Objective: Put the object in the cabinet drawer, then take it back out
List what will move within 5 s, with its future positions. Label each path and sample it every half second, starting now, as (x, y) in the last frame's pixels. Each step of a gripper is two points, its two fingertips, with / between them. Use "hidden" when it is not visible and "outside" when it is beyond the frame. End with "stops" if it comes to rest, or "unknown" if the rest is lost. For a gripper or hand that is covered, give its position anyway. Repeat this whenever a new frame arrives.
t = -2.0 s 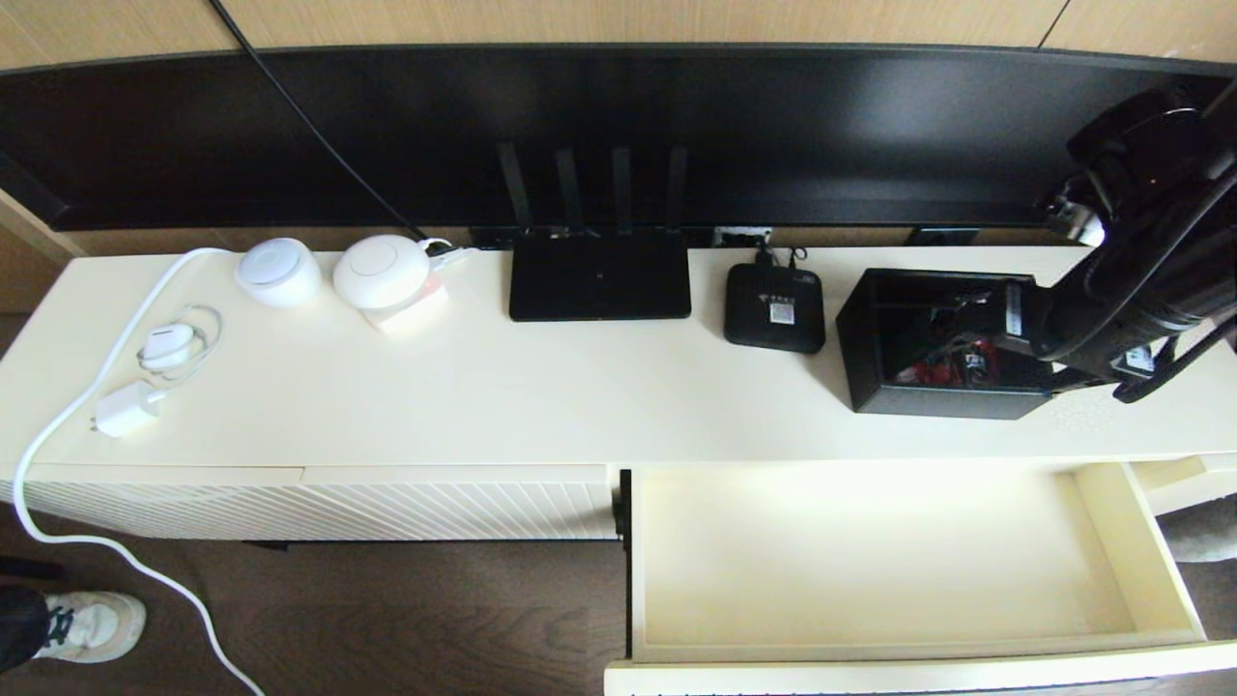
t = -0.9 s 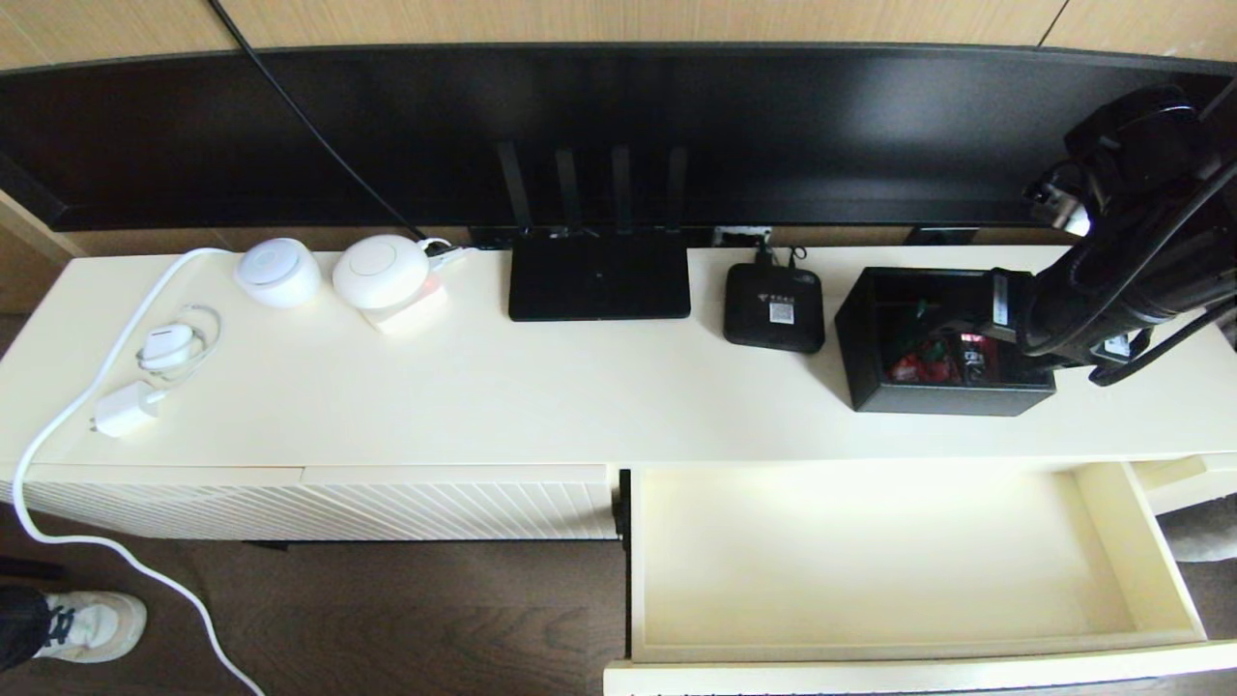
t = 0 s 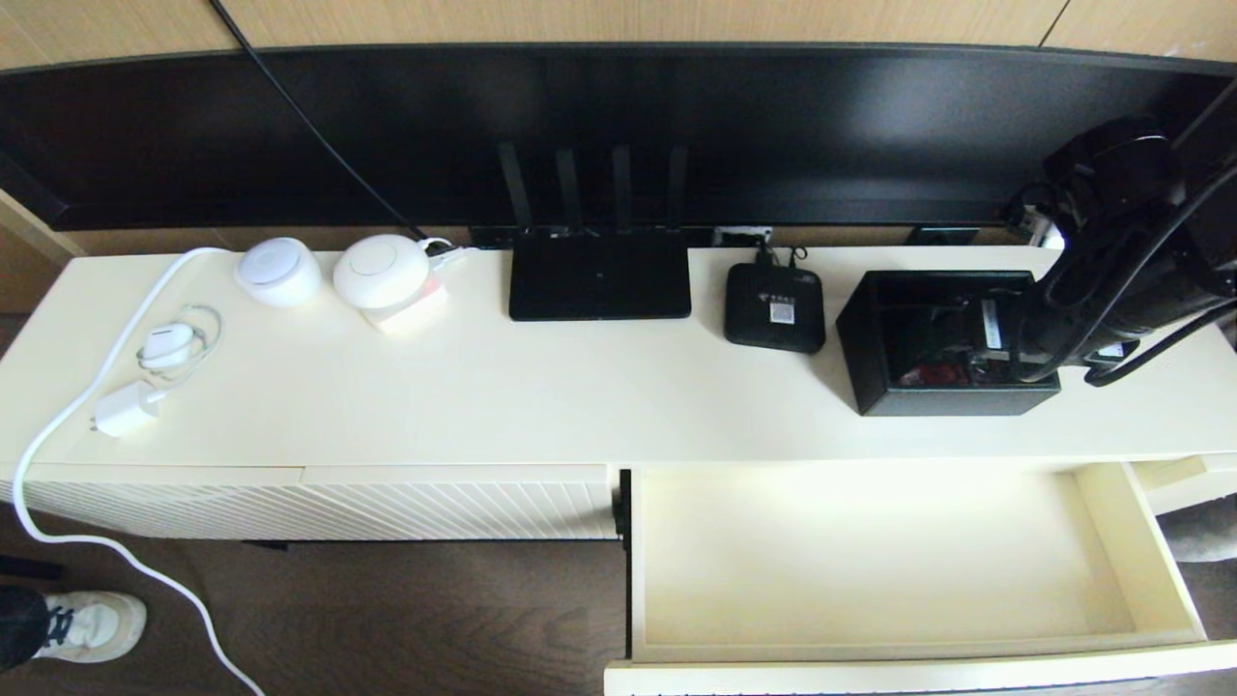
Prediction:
black compartment organizer box: (949, 344) (949, 344) (949, 344) (958, 342) (966, 340) (976, 338) (1003, 369) (1017, 441) (1009, 492) (994, 504) (984, 514)
robot's right gripper: (922, 353)/(1025, 364) (914, 363)/(1015, 373) (911, 366)/(1011, 376) (918, 368)/(992, 375) (955, 368)/(961, 369) (962, 363)/(968, 363) (990, 390)/(996, 390) (1014, 475)/(1021, 475) (993, 518)/(999, 518) (968, 534)/(974, 534) (963, 551)/(968, 550)

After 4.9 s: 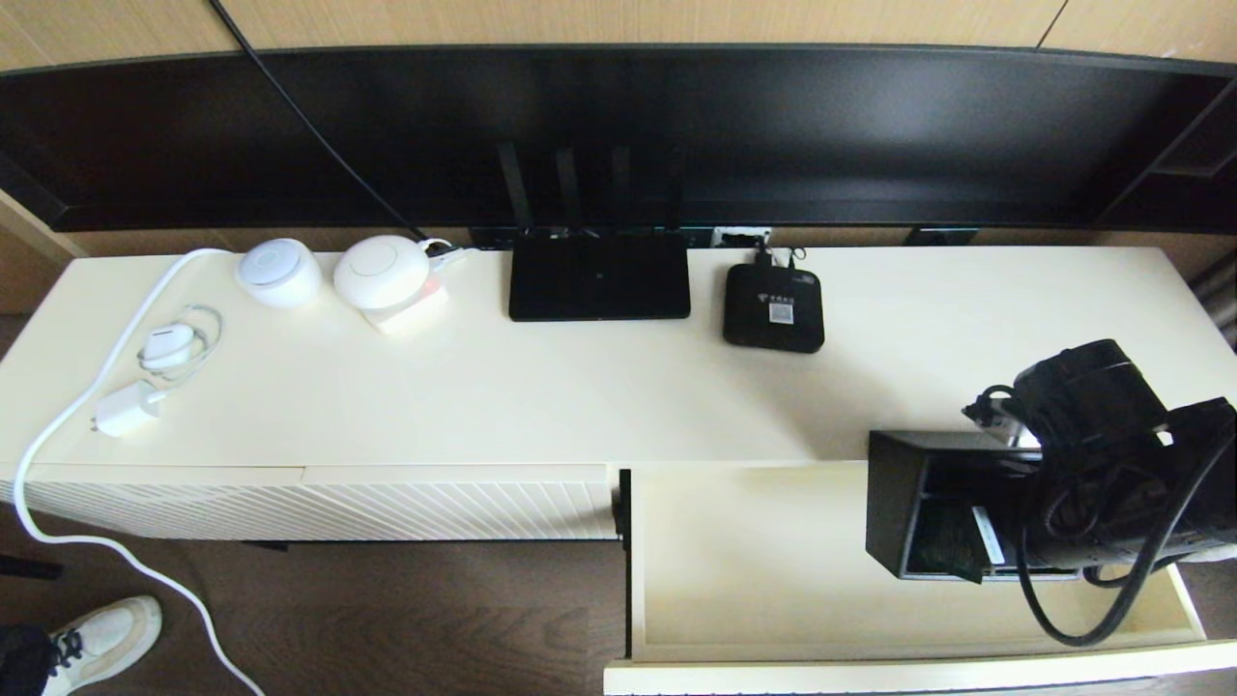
black compartment organizer box: (982, 507) (993, 531) (1009, 550) (1018, 572) (1027, 588) (1030, 598) (1017, 596) (994, 588) (970, 580) (962, 578) (959, 572)
robot's right gripper: (959, 541)/(965, 541) (974, 565)/(980, 564) (994, 584)/(1000, 584) (1004, 602)/(1010, 602) (1014, 631)/(1020, 630) (1035, 667)/(1041, 666) (1004, 644)/(1010, 643) (977, 611)/(984, 610) (959, 616)/(965, 616) stops

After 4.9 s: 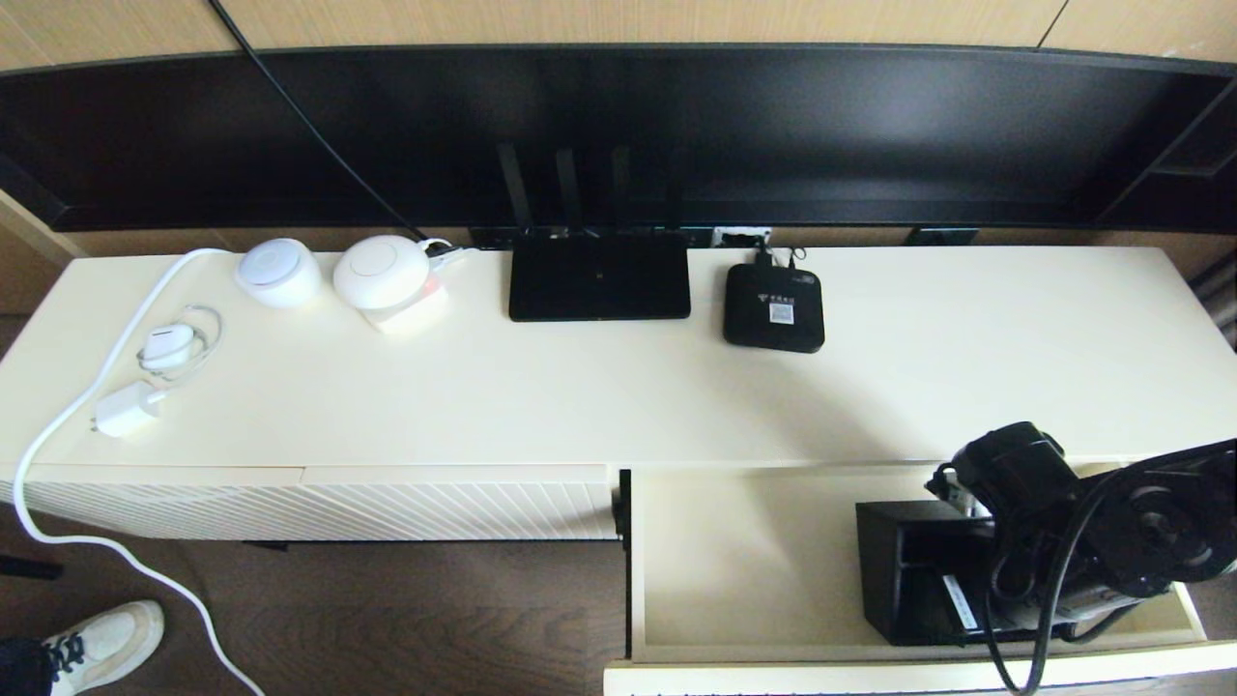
robot's right gripper: (958, 616)/(964, 616) (936, 617)/(996, 609) (945, 567)/(1037, 560) (990, 558)/(1089, 550) (1085, 549)/(1089, 549) outside outside outside outside outside outside

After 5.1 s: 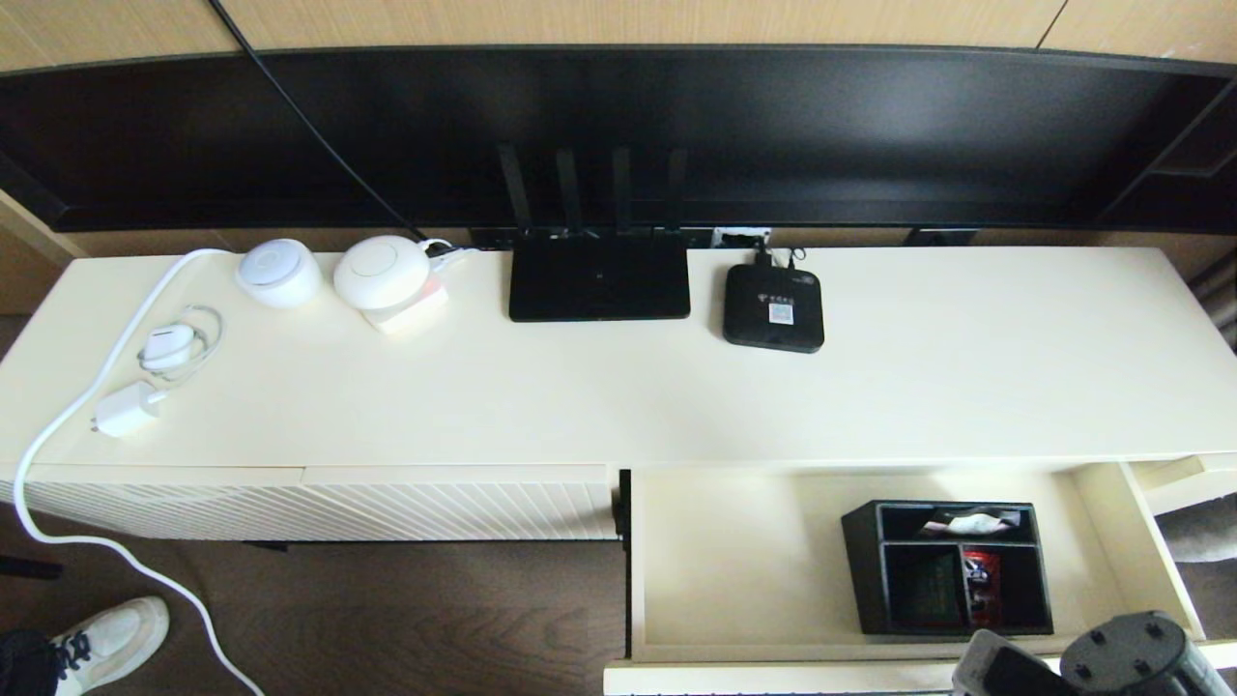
black compartment organizer box: (947, 566) (941, 547) (934, 528) (929, 508) (924, 488) (919, 468) (913, 446) hidden hidden hidden hidden
cream cabinet drawer: (904, 570) (901, 553) (898, 535) (894, 515) (889, 494) (884, 472) (878, 450) (876, 439) stops
robot's right gripper: outside (956, 682)/(957, 680) (942, 637)/(943, 635) (936, 600)/(938, 599) (933, 559)/(935, 558) (927, 543)/(928, 542) (926, 512)/(928, 511) (926, 503)/(928, 503) (938, 511)/(940, 511) (1001, 568)/(1003, 567) (1049, 654)/(1051, 651)

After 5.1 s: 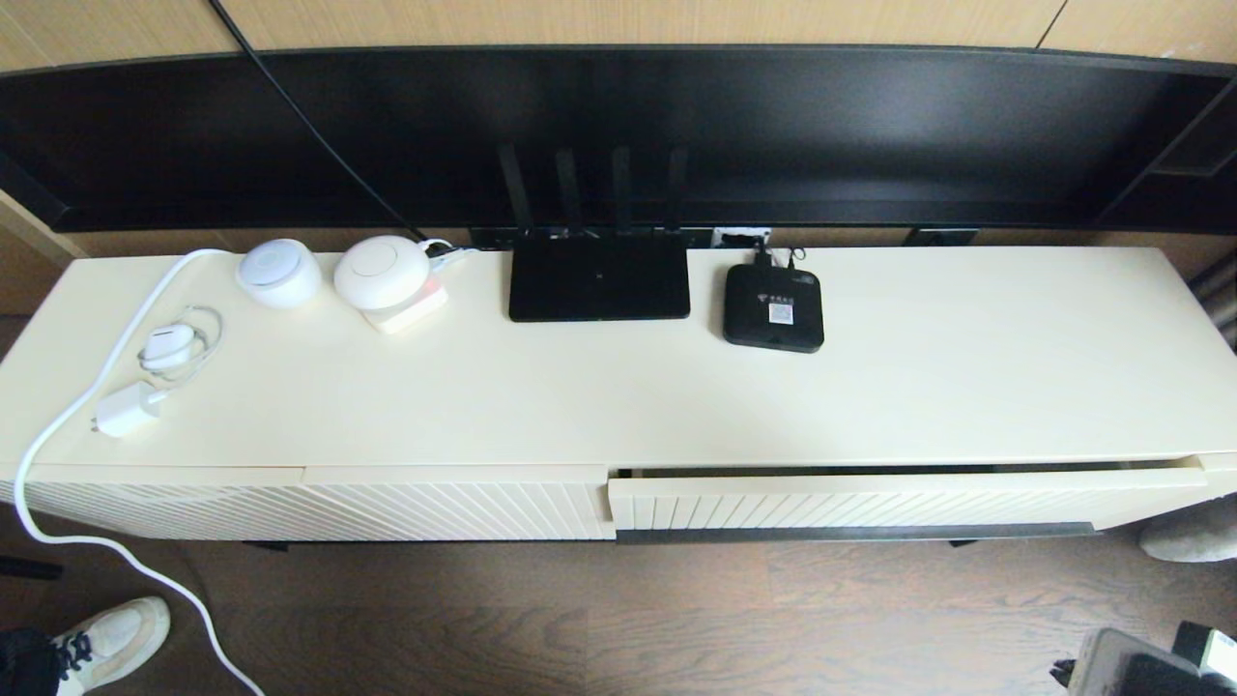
robot's right gripper: (1055, 666)/(1056, 663) (1000, 625)/(1001, 622) (915, 646)/(915, 640) (880, 680)/(873, 606) outside/(870, 603) (869, 677)/(861, 578) (860, 662)/(853, 565) (852, 635)/(848, 543) stops

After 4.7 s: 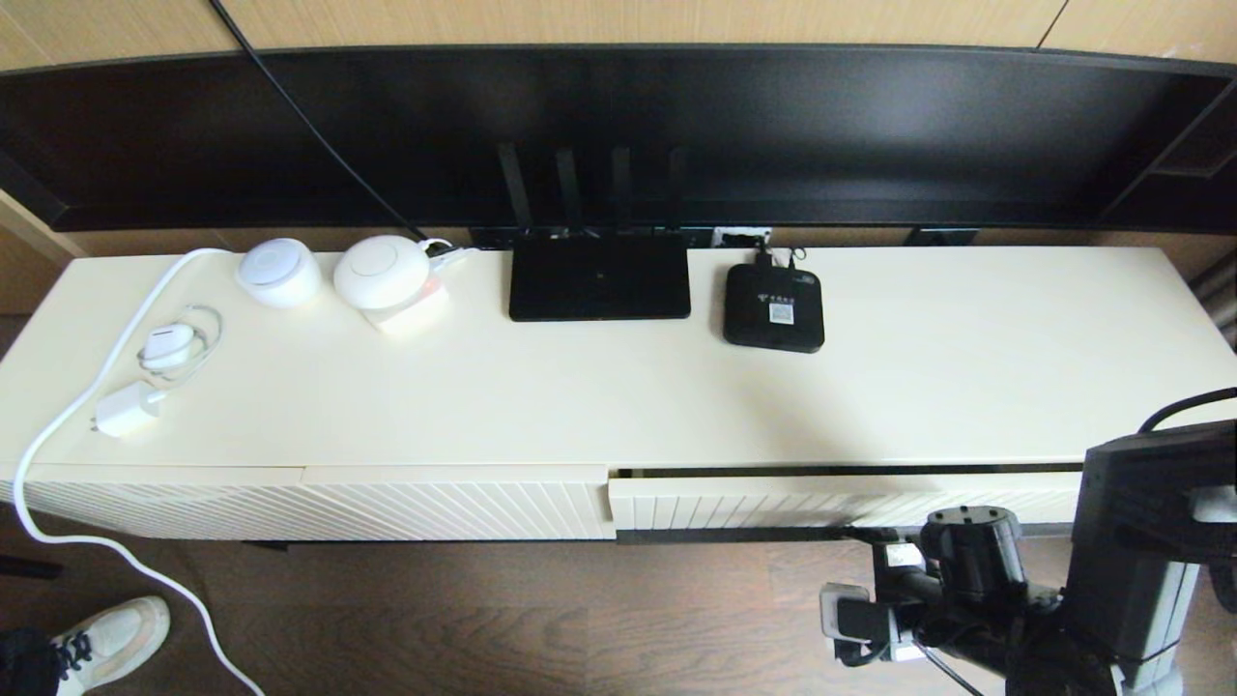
cream cabinet drawer: (876, 437) (879, 451) (883, 466) stops
robot's right gripper: (848, 630)/(842, 540) (853, 644)/(846, 553) (872, 676)/(860, 578) outside/(891, 596) outside/(938, 612) (957, 660)/(957, 654) (1020, 680)/(1020, 677) outside (1013, 602)/(1015, 602) (953, 514)/(955, 514) (940, 501)/(942, 501)

